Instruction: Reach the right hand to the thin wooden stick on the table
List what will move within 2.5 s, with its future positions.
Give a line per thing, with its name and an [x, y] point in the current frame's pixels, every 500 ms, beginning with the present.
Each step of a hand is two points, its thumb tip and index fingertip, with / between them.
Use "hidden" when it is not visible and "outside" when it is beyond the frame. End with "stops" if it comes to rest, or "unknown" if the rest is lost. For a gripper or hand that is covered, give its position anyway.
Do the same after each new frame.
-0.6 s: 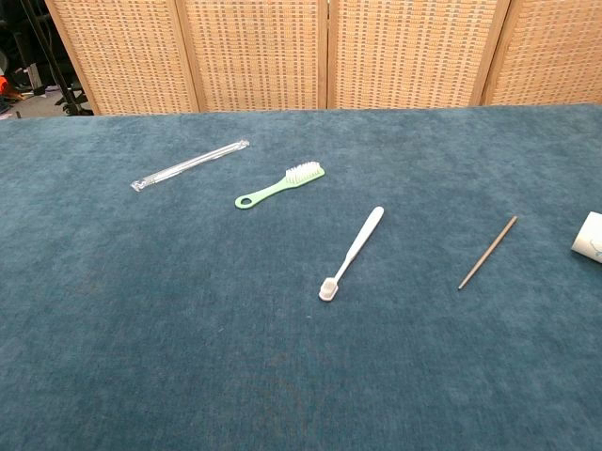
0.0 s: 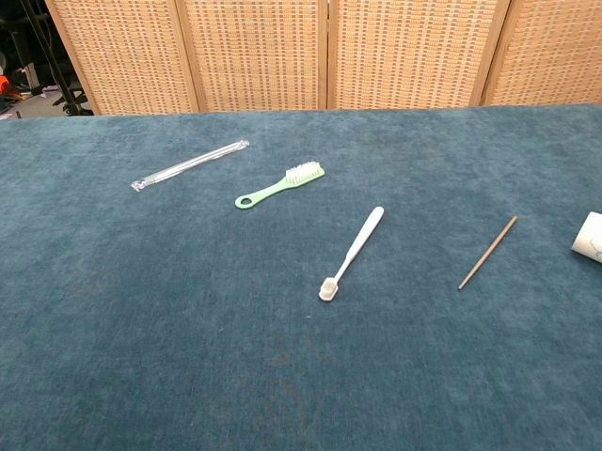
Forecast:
five-fingered robot hand: outside outside [600, 187]/[580, 170] [589, 241]/[508, 228] [543, 251]/[474, 242] [535, 253]/[471, 244]

